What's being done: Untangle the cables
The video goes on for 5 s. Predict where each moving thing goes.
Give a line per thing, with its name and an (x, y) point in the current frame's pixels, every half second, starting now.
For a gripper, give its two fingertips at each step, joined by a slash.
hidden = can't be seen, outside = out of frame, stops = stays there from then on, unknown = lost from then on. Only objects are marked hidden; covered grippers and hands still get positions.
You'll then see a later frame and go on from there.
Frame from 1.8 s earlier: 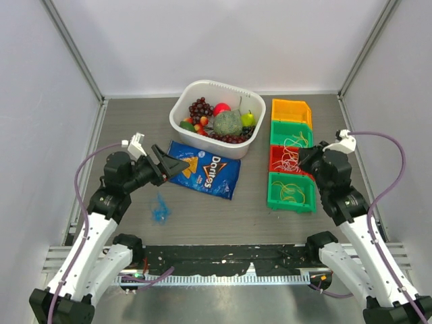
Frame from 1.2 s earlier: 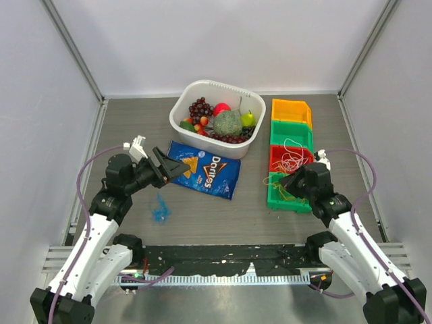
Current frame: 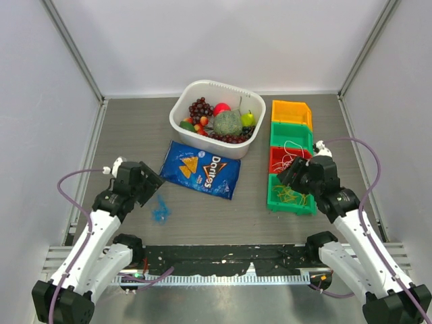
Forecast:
blue cable: (161, 213) (161, 213) (165, 197) (164, 177) (166, 173) (175, 190) (173, 194) (152, 197) (162, 190) (170, 186) (191, 197)
blue cable: (161, 210) (161, 210) (164, 194) (162, 176) (164, 173) (160, 173) (157, 172) (147, 176) (152, 171) (147, 164) (120, 164)
robot's left gripper: (151, 193)/(163, 179) (159, 199)/(163, 194) (155, 182)/(155, 182) (154, 169)/(154, 169) (158, 170)/(158, 170) (140, 154)/(140, 154) (132, 147)/(132, 147) (132, 147)/(132, 147) (133, 147)/(133, 147) (132, 145)/(132, 145) (62, 140)/(62, 140)
robot's right gripper: (278, 176)/(289, 180) (214, 203)/(222, 198) (186, 207)/(194, 200) (166, 187)/(175, 181) (164, 173)/(169, 171) (186, 195)/(189, 194) (189, 204)/(196, 199) (176, 194)/(184, 188) (167, 195)/(173, 189) (175, 185)/(175, 185) (203, 208)/(203, 208)

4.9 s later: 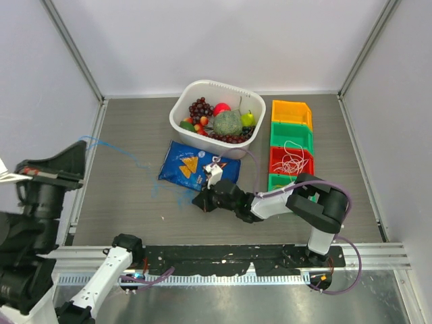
blue cable: (184, 196) (207, 198) (236, 170) (289, 126) (297, 111) (293, 110) (296, 121) (295, 129) (291, 134) stops
blue cable: (132, 160) (93, 174) (128, 182) (150, 189) (164, 192) (177, 195) (181, 195) (182, 195) (180, 189) (180, 180) (178, 176)
robot's left gripper: (84, 139)/(84, 139) (52, 139)/(52, 139) (126, 164)/(126, 164) (141, 173)/(141, 173) (166, 177)/(166, 177) (177, 174)/(177, 174) (181, 173)/(181, 173) (181, 175)/(181, 175) (180, 158)/(180, 158) (177, 140)/(177, 140) (180, 138)/(180, 138)
robot's right gripper: (194, 201)/(194, 201) (215, 204)/(215, 204) (233, 181)/(233, 181) (303, 124)/(303, 124) (301, 109)/(301, 109) (295, 112)/(295, 112) (300, 126)/(300, 126) (295, 131)/(295, 131) (294, 136)/(294, 136) (296, 136)/(296, 136) (289, 129)/(298, 134)

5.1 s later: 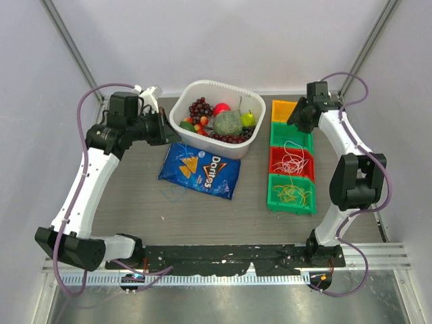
blue cable: (178, 176) (181, 170) (180, 167) (182, 158) (186, 142) (186, 141) (186, 134) (194, 124) (220, 94) (282, 66) (289, 95)
robot's left gripper: (181, 138)/(181, 138) (182, 123)/(182, 123) (180, 117)/(180, 117) (179, 112)/(179, 112) (178, 110)/(178, 110) (178, 110)/(178, 110) (178, 109)/(178, 109) (172, 137)/(172, 137) (175, 129)/(184, 128) (173, 124)/(185, 123) (174, 121)/(186, 121)
robot's right gripper: (289, 125)/(298, 129) (225, 119)/(233, 118) (196, 148)/(200, 143) (181, 152)/(185, 146) (192, 150)/(196, 144) (187, 152)/(191, 146) (182, 142)/(183, 142) (201, 112)/(201, 112) (224, 77)/(224, 76) (297, 53)/(297, 53) (301, 88)/(301, 87)

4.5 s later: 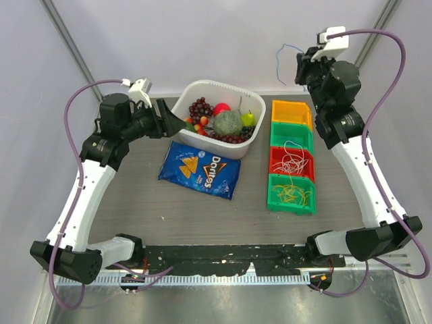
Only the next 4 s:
blue cable: (289, 65) (289, 98) (292, 104) (292, 110) (290, 117) (287, 129) (287, 133) stops
robot's right gripper: (299, 55)/(300, 55) (301, 88)/(301, 88) (303, 93)/(303, 93) (300, 93)/(301, 93) (298, 110)/(298, 110) (300, 132)/(300, 132) (294, 136)/(297, 134) (294, 124)/(308, 119) (283, 100)/(304, 100)

